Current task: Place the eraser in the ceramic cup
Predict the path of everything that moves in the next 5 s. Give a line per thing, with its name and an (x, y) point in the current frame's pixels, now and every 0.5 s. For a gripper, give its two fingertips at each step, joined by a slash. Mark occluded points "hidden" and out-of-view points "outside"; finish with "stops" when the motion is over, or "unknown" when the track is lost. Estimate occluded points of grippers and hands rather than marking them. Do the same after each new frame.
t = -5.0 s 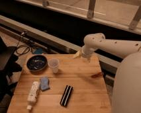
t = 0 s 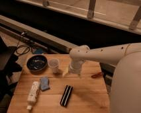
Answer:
black and white striped eraser: (67, 96) (66, 94) (65, 92) (65, 90) (64, 89) (63, 87) (63, 85) (62, 83) (61, 81) (61, 79) (60, 77)
robot's right gripper: (65, 77)/(80, 78) (63, 82)/(78, 82) (61, 85)/(77, 84) (61, 86)/(77, 85) (62, 89)/(76, 90) (60, 91)/(74, 91) (64, 91)/(71, 91) (66, 88)/(68, 88) (66, 85)/(67, 85) (64, 79)/(65, 78) (62, 73)/(63, 73)

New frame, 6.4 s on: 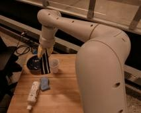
black and white striped eraser: (45, 62) (46, 58) (46, 55) (47, 52) (48, 48) (47, 46) (48, 46) (54, 52) (52, 53) (51, 54) (52, 55)
robot's right gripper: (46, 59)/(47, 59) (48, 55)/(49, 55) (52, 49)/(53, 49) (52, 47)/(53, 47) (51, 44)/(51, 44) (49, 42)/(50, 42) (49, 41)/(50, 41) (55, 48)/(56, 48) (55, 49)/(56, 49) (52, 49)/(52, 49) (53, 50)/(54, 50)

